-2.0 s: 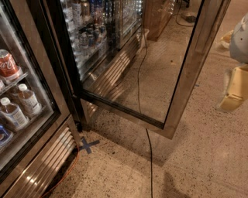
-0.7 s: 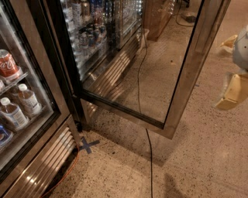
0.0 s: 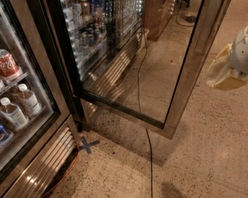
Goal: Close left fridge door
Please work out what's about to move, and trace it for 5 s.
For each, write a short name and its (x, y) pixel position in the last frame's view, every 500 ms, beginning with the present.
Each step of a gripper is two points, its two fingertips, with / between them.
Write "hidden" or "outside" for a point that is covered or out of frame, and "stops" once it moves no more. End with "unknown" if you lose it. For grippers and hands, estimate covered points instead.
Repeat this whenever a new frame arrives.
robot gripper: (207, 74)/(207, 83) (210, 70)/(210, 77) (212, 66)/(213, 72) (216, 60)/(217, 65) (217, 56)/(218, 60) (213, 57)/(213, 62) (201, 55)/(202, 60) (189, 52)/(190, 56) (186, 51)/(186, 56) stops

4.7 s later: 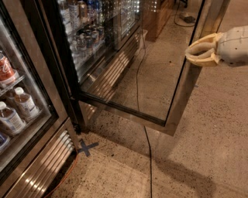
steel-framed glass fridge door: (134, 56) (141, 58) (144, 57) (144, 57) (144, 56) (144, 56) (144, 56) (145, 56) (144, 56) (143, 58) (134, 60)
robot gripper: (186, 51)/(186, 56) (185, 52)/(186, 56) (186, 49)/(186, 53) (187, 44)/(188, 48) (188, 39)/(189, 44) (188, 40)/(189, 45) stops

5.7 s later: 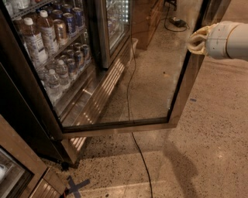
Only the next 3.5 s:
steel-framed glass fridge door: (116, 61) (108, 64) (112, 65) (100, 69) (105, 68) (96, 77) (89, 82) (84, 84)

